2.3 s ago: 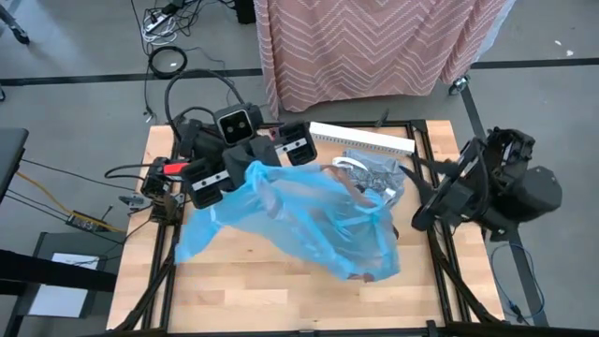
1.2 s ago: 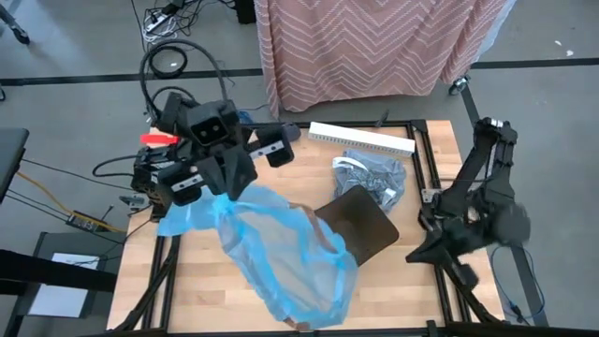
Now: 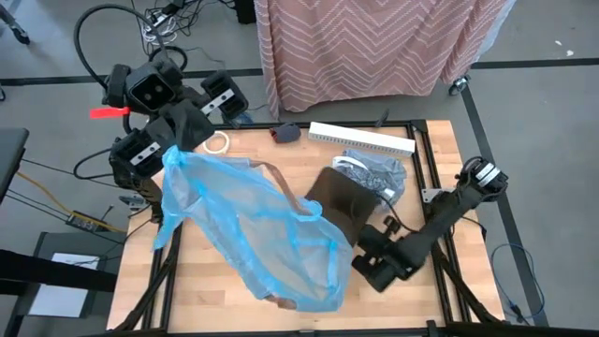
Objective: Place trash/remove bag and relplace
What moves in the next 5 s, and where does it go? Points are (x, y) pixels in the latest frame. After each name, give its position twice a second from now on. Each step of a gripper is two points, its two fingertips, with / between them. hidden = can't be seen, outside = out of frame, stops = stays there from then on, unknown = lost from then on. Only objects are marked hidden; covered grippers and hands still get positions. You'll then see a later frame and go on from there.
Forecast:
blue plastic trash bag: (255, 225) (243, 212) (253, 187) (276, 164) (267, 138) (220, 145) (204, 189) (190, 228) (193, 240) (223, 238) (250, 225)
robot's left gripper: (182, 151)/(182, 151) (179, 138)/(179, 139) (162, 97)/(162, 97) (228, 68)/(228, 68) (191, 62)/(191, 62) (124, 92)/(123, 93) (101, 115)/(100, 115) (93, 129)/(93, 129) (98, 147)/(98, 147) (125, 153)/(125, 154) (224, 163)/(224, 163)
robot's right gripper: (363, 238)/(363, 238) (332, 220)/(332, 220) (334, 211)/(334, 211) (352, 179)/(352, 179) (323, 182)/(328, 165) (294, 176)/(295, 154) (283, 176)/(283, 153) (265, 195)/(261, 172) (262, 213)/(258, 191) (253, 197)/(253, 195) (288, 167)/(288, 167)

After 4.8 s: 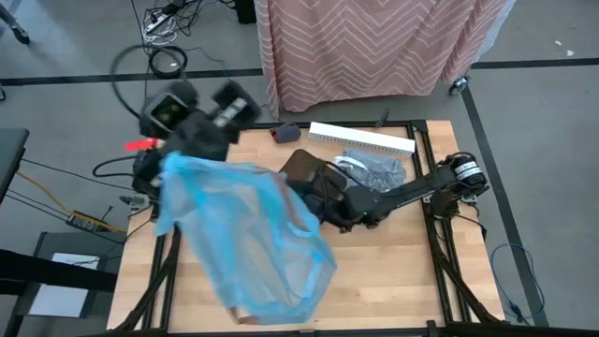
blue plastic trash bag: (245, 236) (256, 208) (271, 211) (291, 236) (309, 246) (313, 245) (303, 213) (303, 193) (313, 203) (319, 195) (311, 184)
robot's left gripper: (179, 158)/(179, 159) (154, 161)/(154, 162) (217, 137)/(217, 137) (254, 177)/(254, 177) (329, 250)/(329, 250) (324, 226)/(324, 226) (293, 149)/(293, 149) (351, 85)/(351, 85) (335, 154)/(335, 154) (334, 120)/(334, 120) (319, 90)/(319, 90)
robot's right gripper: (268, 178)/(268, 178) (327, 159)/(327, 159) (322, 173)/(322, 173) (330, 174)/(330, 174) (332, 178)/(332, 178) (333, 181)/(333, 181) (331, 184)/(331, 184) (331, 186)/(331, 186) (328, 182)/(328, 182) stops

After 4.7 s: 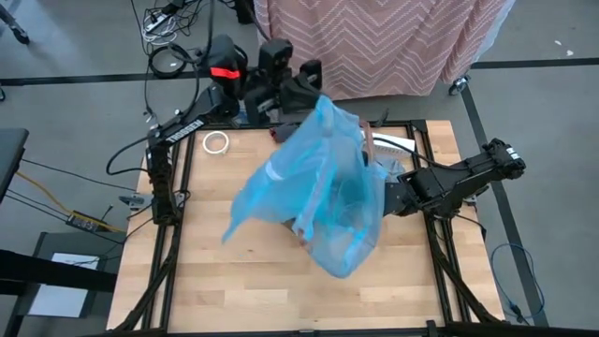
blue plastic trash bag: (320, 185) (304, 183) (308, 169) (310, 165) (310, 172) (301, 192) (292, 210) (283, 222) (278, 228) (285, 207) (300, 166)
robot's left gripper: (326, 103)/(326, 103) (326, 95)/(326, 95) (338, 83)/(338, 83) (318, 83)/(318, 83) (314, 92)/(314, 92) (289, 123)/(289, 123) (277, 144)/(276, 144) (271, 153)/(270, 153) (267, 166)/(267, 166) (265, 163)/(264, 163) (293, 82)/(293, 82)
robot's right gripper: (325, 182)/(325, 182) (325, 185)/(325, 185) (333, 192)/(333, 192) (321, 192)/(321, 192) (330, 203)/(331, 193) (337, 196)/(338, 184) (344, 170)/(346, 158) (323, 170)/(320, 158) (302, 178)/(300, 174) (321, 158)/(321, 158) (361, 218)/(358, 213)

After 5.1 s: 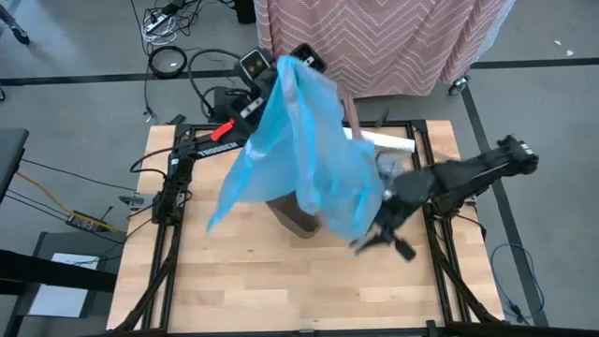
blue plastic trash bag: (304, 154) (319, 135) (322, 136) (321, 154) (318, 180) (301, 196) (280, 196) (284, 185) (297, 176) (304, 170) (312, 178)
robot's left gripper: (291, 63)/(291, 63) (306, 39)/(306, 39) (305, 40)/(305, 40) (309, 63)/(308, 63) (303, 108)/(302, 108) (283, 118)/(282, 118) (272, 120)/(272, 120) (281, 96)/(280, 96) (301, 98)/(300, 98) (300, 103)/(299, 103) (331, 126)/(331, 126)
robot's right gripper: (356, 248)/(352, 243) (302, 288)/(300, 284) (283, 320)/(283, 320) (288, 329)/(288, 329) (287, 311)/(287, 311) (339, 264)/(339, 264) (358, 252)/(360, 240) (349, 253)/(354, 221) (340, 241)/(345, 208) (340, 186)/(343, 179) (366, 181)/(366, 180)

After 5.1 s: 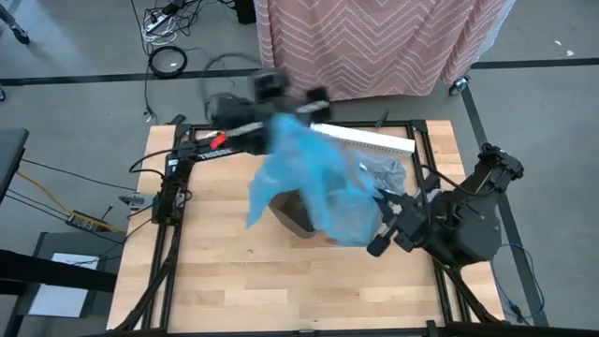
blue plastic trash bag: (314, 180) (315, 184) (316, 189) (316, 208) (314, 192) (309, 187) (307, 186) (306, 188) (306, 197) (308, 212) (306, 215)
robot's left gripper: (299, 122)/(299, 122) (304, 104)/(304, 104) (320, 126)/(320, 126) (317, 172)/(316, 173) (288, 130)/(286, 131) (251, 114)/(249, 115) (253, 115)/(248, 118) (258, 120)/(253, 123) (269, 100)/(250, 114) (264, 76)/(252, 85) (258, 130)/(250, 136)

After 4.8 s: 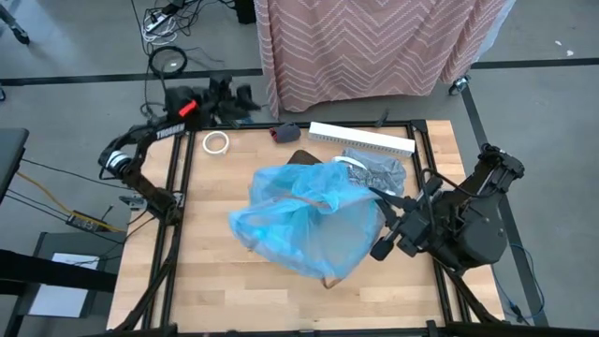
blue plastic trash bag: (307, 219) (305, 210) (303, 206) (300, 203) (301, 202) (302, 200) (301, 191) (301, 178) (302, 176) stops
robot's left gripper: (260, 108)/(250, 114) (247, 152)/(247, 153) (246, 176)/(246, 176) (249, 182)/(249, 182) (254, 185)/(254, 185) (280, 177)/(280, 177) (301, 161)/(301, 161) (307, 172)/(307, 172) (285, 173)/(285, 173) (276, 185)/(276, 185) (262, 193)/(262, 193)
robot's right gripper: (370, 188)/(370, 188) (364, 172)/(364, 172) (360, 158)/(360, 158) (359, 158)/(359, 158) (356, 160)/(356, 160) (355, 160)/(355, 160) (357, 137)/(357, 137) (357, 127)/(357, 127) (360, 123)/(360, 123) (363, 118)/(363, 118) (363, 116)/(363, 116)

